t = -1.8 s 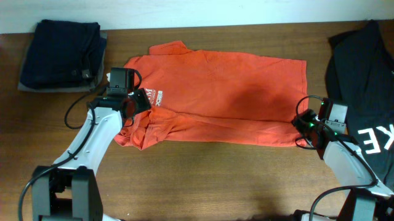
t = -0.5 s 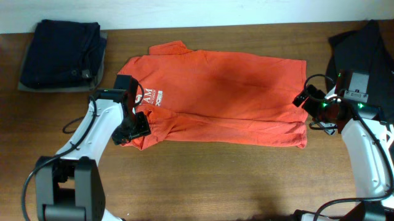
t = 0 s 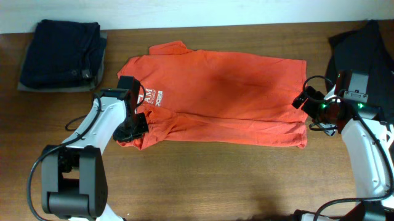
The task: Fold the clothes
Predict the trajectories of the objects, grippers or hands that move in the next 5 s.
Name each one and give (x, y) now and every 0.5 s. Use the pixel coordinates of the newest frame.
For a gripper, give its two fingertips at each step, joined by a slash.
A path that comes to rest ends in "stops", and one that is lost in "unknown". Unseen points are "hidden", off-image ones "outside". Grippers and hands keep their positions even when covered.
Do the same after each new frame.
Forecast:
robot's left gripper: (133, 138)/(135, 138) (134, 132)/(134, 132) (130, 124)/(130, 124) (130, 116)/(134, 114) (131, 107)/(138, 104) (105, 126)/(131, 115) (134, 147)/(155, 137) (130, 140)/(150, 130) (130, 139)/(148, 128) (133, 138)/(146, 130) (141, 130)/(141, 130)
robot's right gripper: (295, 100)/(318, 119) (293, 103)/(315, 122) (289, 106)/(310, 125) (281, 106)/(304, 123) (279, 106)/(301, 123) (279, 104)/(302, 120) (279, 104)/(302, 120) (279, 104)/(302, 121) (279, 106)/(302, 122) (278, 107)/(301, 123) (276, 111)/(299, 127)

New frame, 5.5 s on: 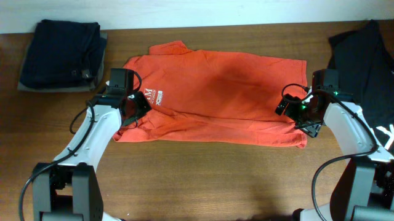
robot's left gripper: (140, 109)/(140, 109) (133, 95)/(133, 95) (124, 98)/(143, 87) (128, 108)/(149, 100) (130, 112)/(152, 103) (130, 112)/(152, 103) (130, 112)/(152, 103) (128, 112)/(151, 103) (129, 106)/(149, 99) (164, 111)/(164, 111) (155, 115)/(155, 115)
robot's right gripper: (276, 111)/(299, 127) (276, 111)/(299, 127) (276, 111)/(298, 127) (272, 115)/(294, 132) (273, 121)/(293, 140) (272, 120)/(291, 138) (276, 115)/(288, 126) (287, 108)/(287, 108) (280, 103)/(299, 121) (288, 115)/(288, 115) (292, 125)/(292, 125)

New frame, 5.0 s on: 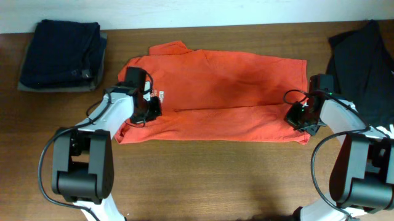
robot's left gripper: (155, 115)/(155, 115) (143, 112)/(143, 112) (130, 109)/(130, 109) (120, 97)/(120, 97) (153, 115)/(153, 115) (160, 129)/(160, 129) (146, 126)/(146, 126) (145, 126)/(145, 126) (145, 126)/(145, 126) (144, 125)/(144, 125) (140, 103)/(140, 103)
robot's right gripper: (292, 125)/(292, 125) (294, 130)/(294, 130) (304, 134)/(304, 134) (315, 135)/(315, 135) (293, 114)/(293, 114) (289, 116)/(289, 116) (300, 117)/(300, 117) (286, 118)/(286, 118) (277, 125)/(278, 125) (292, 129)/(292, 129) (304, 108)/(314, 112)

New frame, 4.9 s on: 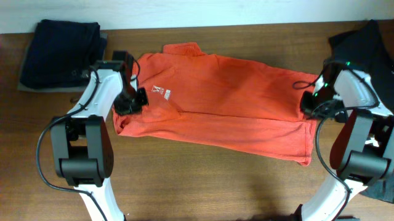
robot's left gripper: (140, 113)/(140, 113) (148, 47)/(173, 43) (155, 28)/(179, 29) (156, 41)/(177, 45) (159, 49)/(175, 52) (163, 42)/(169, 43) (158, 34)/(172, 37) (162, 46)/(171, 47) (167, 46)/(167, 46) stops
robot's right gripper: (304, 117)/(307, 118) (303, 60)/(330, 71) (289, 65)/(315, 73) (280, 68)/(306, 76) (279, 70)/(306, 77) (280, 70)/(307, 77) (280, 73)/(306, 79) (280, 74)/(306, 81) (287, 66)/(315, 71) (303, 71)/(325, 80) (300, 70)/(322, 77)

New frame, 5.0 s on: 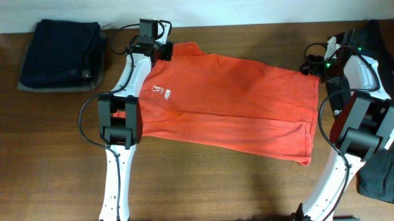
orange T-shirt: (219, 101) (219, 101) (218, 102) (218, 102) (217, 103) (218, 107) (219, 111) (216, 113) (215, 115) stops
robot's left gripper: (167, 46)/(167, 46) (167, 46)/(167, 46) (166, 36)/(166, 36) (159, 38)/(159, 38) (139, 42)/(139, 42) (142, 58)/(142, 58) (141, 66)/(141, 66) (139, 68)/(139, 68) (138, 89)/(138, 89) (128, 88)/(132, 88) (120, 94)/(136, 94)
robot's right gripper: (300, 70)/(322, 77) (305, 74)/(314, 77) (310, 76)/(310, 76) (313, 73)/(313, 73) (320, 80)/(320, 80) (335, 92)/(335, 92) (336, 96)/(336, 96) (329, 104)/(329, 104) (319, 111)/(319, 111) (318, 117)/(319, 117) (310, 118)/(329, 125)

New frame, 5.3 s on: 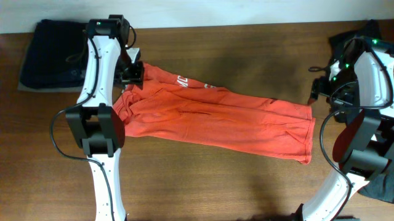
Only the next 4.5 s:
robot's left gripper: (128, 88)/(143, 87) (140, 84)/(156, 85) (140, 84)/(156, 84) (139, 84)/(156, 84) (139, 83)/(155, 83) (137, 84)/(154, 84) (151, 88)/(151, 88) (167, 105)/(167, 105) (152, 103)/(152, 103) (133, 101)/(133, 101)
robot's right gripper: (308, 102)/(328, 109) (293, 111)/(311, 113) (280, 116)/(297, 116) (281, 123)/(285, 123) (288, 129)/(288, 129) (277, 136)/(299, 140) (284, 129)/(287, 130) (280, 129)/(280, 129) (280, 135)/(281, 135) (288, 132)/(289, 132)

